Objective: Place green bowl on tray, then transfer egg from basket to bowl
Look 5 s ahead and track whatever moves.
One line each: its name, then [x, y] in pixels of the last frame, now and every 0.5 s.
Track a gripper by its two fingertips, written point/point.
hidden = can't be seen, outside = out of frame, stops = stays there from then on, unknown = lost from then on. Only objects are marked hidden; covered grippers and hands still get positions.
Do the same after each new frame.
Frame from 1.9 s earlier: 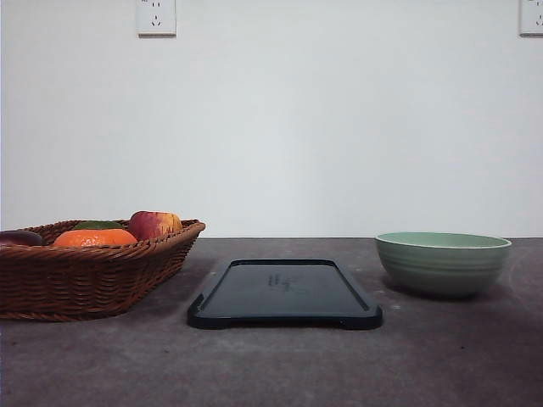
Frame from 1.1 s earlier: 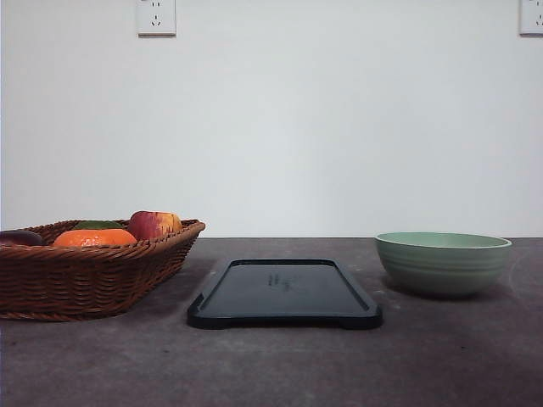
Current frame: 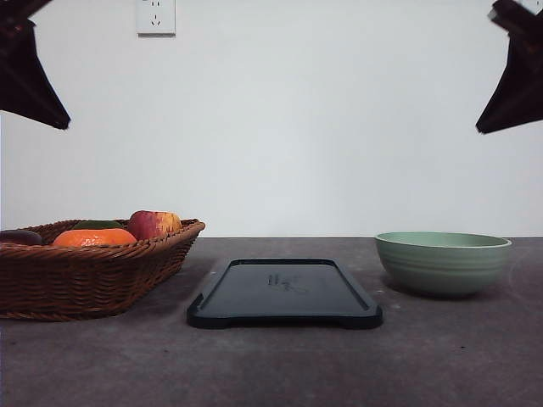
green bowl: [443, 264] [443, 264] [443, 264] [445, 262] [446, 259] [347, 183] [312, 195] [293, 230] [277, 257] stops
robot's left gripper: [71, 123]/[71, 123] [64, 133]/[89, 118] [63, 134]/[88, 119] [62, 135]/[87, 120] [62, 135]/[88, 120] [62, 135]/[88, 120] [62, 135]/[88, 120] [63, 135]/[88, 120] [62, 135]/[88, 120] [62, 135]/[88, 120] [57, 143]/[83, 127]
robot's right gripper: [471, 132]/[473, 133] [465, 135]/[492, 147] [486, 146]/[518, 154] [478, 233]/[508, 238] [492, 247]/[492, 247] [392, 164]/[392, 164] [323, 199]/[323, 199] [318, 241]/[318, 241] [315, 236]/[328, 239] [329, 169]/[342, 172] [427, 184]/[442, 188]

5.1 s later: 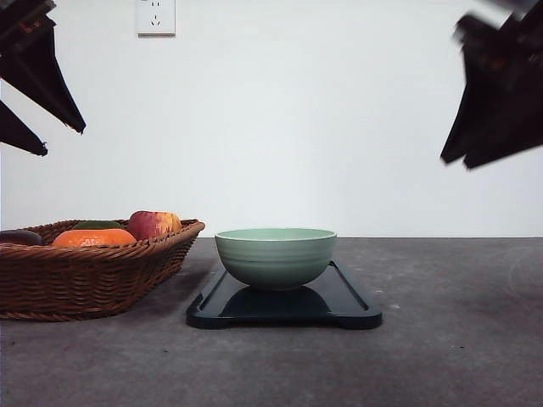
brown egg: hidden hidden hidden hidden hidden hidden hidden hidden [149, 159] [247, 145] [273, 210]
robot's left gripper: [54, 146]/[80, 130] [78, 133]/[107, 124] [86, 216]/[123, 211] [88, 264]/[125, 260] [89, 265]/[126, 261] [86, 269]/[123, 266] [98, 268]/[112, 267] [97, 256]/[112, 255] [143, 171]/[156, 167] [258, 136]/[271, 130] [281, 217]/[294, 215]
robot's right gripper: [435, 166]/[450, 171] [429, 117]/[443, 122] stops

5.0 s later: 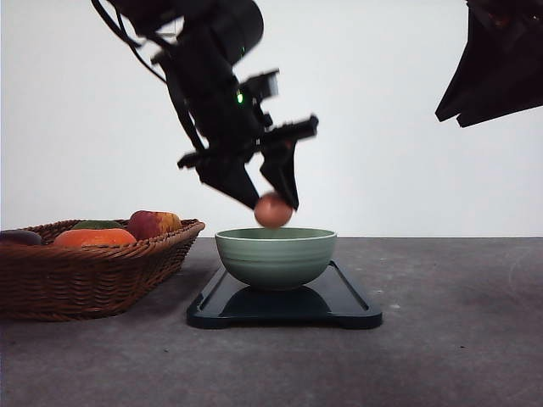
robot's left gripper: [273, 174]/[287, 169] [283, 245]/[296, 244] [288, 269]/[313, 267] [282, 230]/[310, 227] [204, 168]/[230, 164] [53, 148]/[86, 140] [4, 146]/[18, 143] [13, 144]/[13, 144] outside outside outside
robot's right gripper: [430, 119]/[445, 124] [430, 119]/[445, 124] [430, 119]/[445, 124] [430, 119]/[445, 124] [434, 126]/[448, 131] [437, 131]/[452, 136] [444, 138]/[451, 140] [446, 138]/[447, 138] stops

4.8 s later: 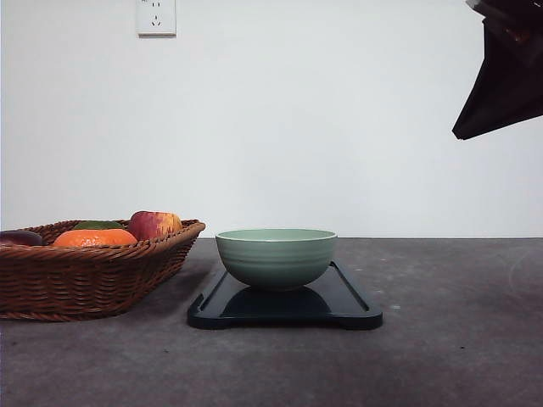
robot's right gripper: [446, 137]/[446, 137] [446, 137]/[446, 137] [535, 94]/[536, 94] outside outside stops

